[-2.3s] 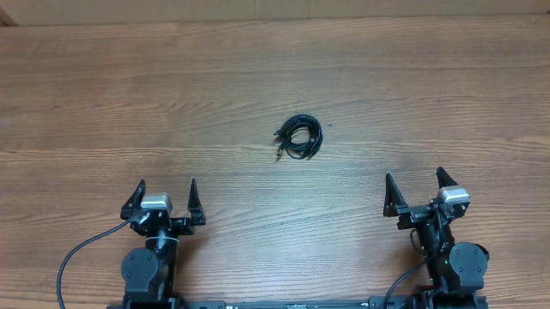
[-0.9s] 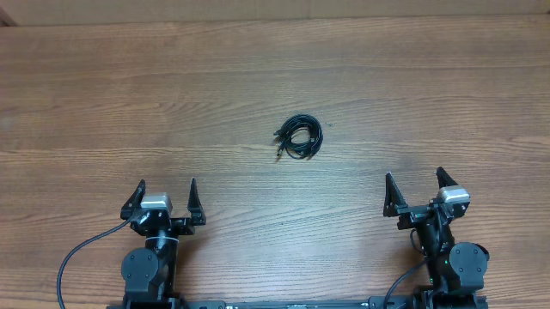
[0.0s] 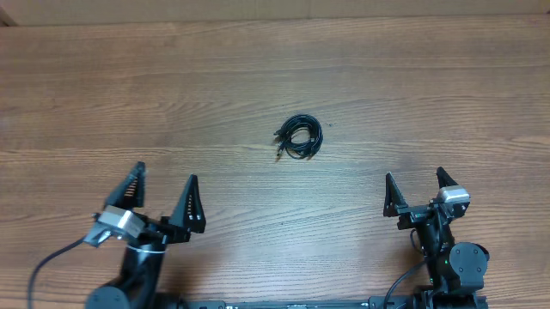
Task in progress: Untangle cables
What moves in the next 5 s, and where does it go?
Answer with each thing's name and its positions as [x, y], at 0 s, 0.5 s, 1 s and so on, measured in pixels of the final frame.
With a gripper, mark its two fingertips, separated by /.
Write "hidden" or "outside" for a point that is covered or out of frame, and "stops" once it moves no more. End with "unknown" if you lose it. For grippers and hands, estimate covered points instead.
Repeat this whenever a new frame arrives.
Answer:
black cable with white tag: [300, 136] [300, 136] [300, 136] [300, 136] [300, 136] [300, 136] [300, 136] [300, 136] [300, 134] [302, 126] [306, 118]
black cable with silver plugs: [300, 136] [300, 136] [300, 136] [300, 136] [300, 136] [300, 136] [300, 136] [300, 136] [299, 134] [302, 126] [305, 117]
black cable with black plugs: [300, 136] [300, 136] [300, 136] [300, 136] [300, 136] [300, 136] [300, 136] [300, 136] [300, 134] [302, 126] [306, 118]
robot's left gripper: [142, 162]/[191, 172] [168, 147]/[215, 149] [203, 157]/[239, 151] [216, 161]/[250, 151] [226, 140]/[259, 131] [238, 149]/[270, 138] [235, 154]/[267, 143] stops
robot's right gripper: [391, 175]/[437, 169] [391, 175]/[437, 169] [358, 208]/[379, 181] [387, 212]/[417, 179] [369, 149]/[401, 140] [312, 148]/[343, 155] [303, 105]/[328, 107] [309, 123]/[322, 122] [312, 127]/[312, 127] [302, 105]/[302, 105] [305, 98]/[332, 100]

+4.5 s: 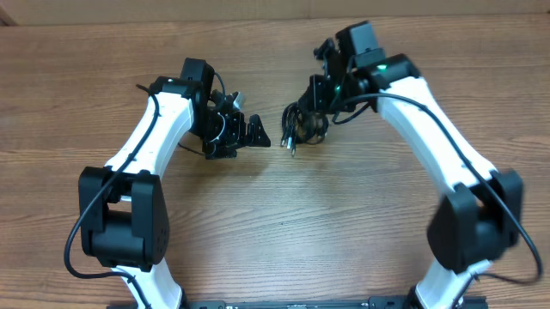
black cable with white tag: [304, 124] [306, 117] [307, 114] [306, 113] [301, 119] [293, 128] [282, 154] [278, 163] [278, 164] [284, 159] [280, 154]
black cable with silver plugs: [303, 124] [305, 116] [306, 113] [305, 112] [300, 118] [293, 128] [281, 154] [277, 163] [277, 164] [283, 159] [280, 153]
black cable with black plugs: [304, 124] [306, 117] [307, 114] [306, 113] [301, 119] [293, 128] [281, 154] [277, 163] [277, 164] [283, 159] [280, 153]
robot's left gripper: [237, 154]/[269, 143] [238, 155]/[270, 144] [238, 155]/[270, 144] [238, 154]/[270, 143] [240, 154]/[271, 142] [253, 144]/[275, 129] [247, 147]/[266, 134] [242, 150]/[256, 142] [252, 158]/[278, 149] [268, 151]/[268, 151] [285, 110]/[285, 110]
robot's right gripper: [302, 103]/[302, 103] [305, 97]/[336, 99] [312, 104]/[327, 108] [315, 111]/[320, 113] [306, 118]/[306, 118] [285, 105]/[285, 105] [277, 110]/[277, 110] [293, 115]/[294, 115] [295, 112]/[333, 119] [339, 103]/[377, 116] [338, 99]/[376, 112]

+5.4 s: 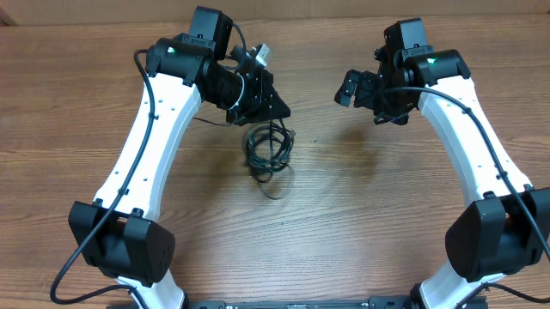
black cable with white tag: [269, 151] [278, 158] [253, 156] [244, 164] [235, 160] [234, 158] [237, 157] [241, 157] [245, 159] [246, 160] [246, 144]
black cable with silver plugs: [269, 149] [278, 156] [250, 155] [241, 163] [233, 160] [232, 158] [235, 157] [239, 157] [242, 159] [242, 160] [244, 144]
black cable with black plugs: [269, 150] [278, 157] [251, 155] [242, 163] [234, 160] [233, 158] [235, 157] [239, 157] [242, 159] [242, 160] [244, 144]
robot's left gripper: [285, 114]/[285, 114] [288, 123]/[288, 123] [253, 130]/[253, 129] [237, 133]/[237, 133] [213, 136]/[229, 129] [206, 136]/[225, 128] [193, 140]/[213, 130] [205, 139]/[227, 130] [209, 137]/[233, 130] [224, 148]/[226, 147] [223, 141]/[223, 141]
robot's right gripper: [338, 99]/[376, 112] [338, 99]/[376, 112] [328, 100]/[364, 114] [296, 123]/[333, 132] [271, 144]/[306, 150] [256, 165]/[282, 165] [274, 170]/[274, 170] [247, 127]/[247, 127] [256, 129]/[292, 122] [279, 119]/[324, 118] [276, 121]/[321, 120]

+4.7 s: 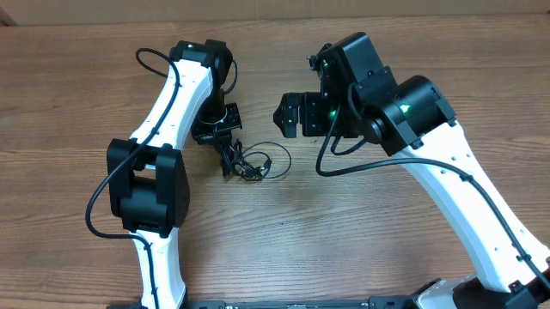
black cable with white tag: [246, 160] [247, 134] [256, 133] [267, 133] [280, 137] [293, 146] [300, 156] [289, 167] [285, 171] [273, 167] [270, 177]
black cable with silver plugs: [242, 160] [245, 134] [255, 133] [267, 133] [281, 137] [296, 147] [308, 157] [307, 162] [303, 159] [272, 156] [253, 172]
black cable with black plugs: [242, 160] [246, 134] [255, 133] [267, 133] [275, 137] [276, 147] [277, 156] [276, 160] [274, 157] [263, 156] [259, 173]
robot's left gripper: [225, 148]/[225, 148] [240, 120]/[241, 120] [254, 113]/[254, 113] [256, 113]/[256, 113] [217, 114]/[218, 114] [191, 125]/[193, 124] [190, 125]/[200, 121] [199, 128]/[220, 120] [203, 128]/[224, 120] [228, 123]/[247, 114] [217, 131]/[236, 122]
robot's right gripper: [278, 119]/[324, 118] [269, 127]/[313, 126] [272, 125]/[308, 126] [274, 125]/[291, 126] [312, 131]/[312, 131] [318, 130]/[318, 130] [293, 124]/[324, 128] [287, 140]/[310, 141] [292, 143]/[292, 143] [255, 131]/[287, 123] [284, 121]/[330, 120]

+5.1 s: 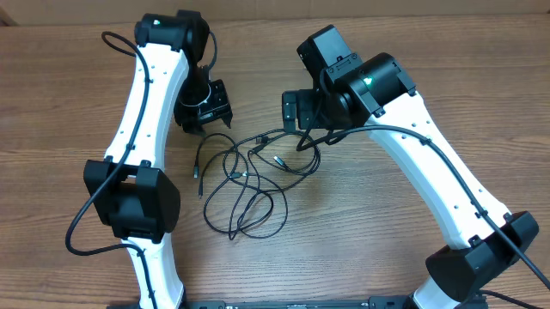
black cable with white tag: [269, 179] [269, 179] [269, 179] [268, 179] [267, 169] [271, 111] [267, 49] [247, 30] [227, 12] [200, 26] [178, 46]
black cable with black plugs: [258, 177] [258, 177] [258, 177] [258, 177] [257, 176] [249, 172] [243, 169] [252, 171] [262, 173] stops
robot's left gripper: [209, 134]/[230, 126] [226, 152]/[251, 148] [250, 169]/[259, 167] [252, 175]/[254, 174] [256, 141]/[256, 141] [278, 49]/[279, 49] outside outside outside outside outside
robot's right gripper: [288, 119]/[334, 117] [354, 94]/[401, 105] [374, 89]/[420, 104] stops

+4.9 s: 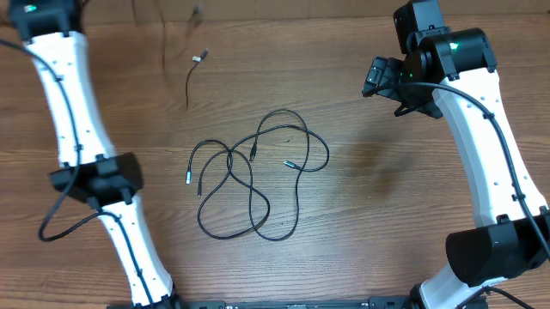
black cable with white tag: [176, 43] [184, 61] [186, 64] [186, 64] [186, 64] [186, 63] [191, 35] [200, 21] [165, 33] [97, 67] [109, 83]
robot's left gripper: outside [52, 56]/[75, 23] [168, 44]/[198, 33] [192, 73]/[221, 70] [204, 69]/[231, 65] [220, 78]/[222, 78] outside outside outside [5, 28]/[37, 0] [69, 66]/[95, 47]

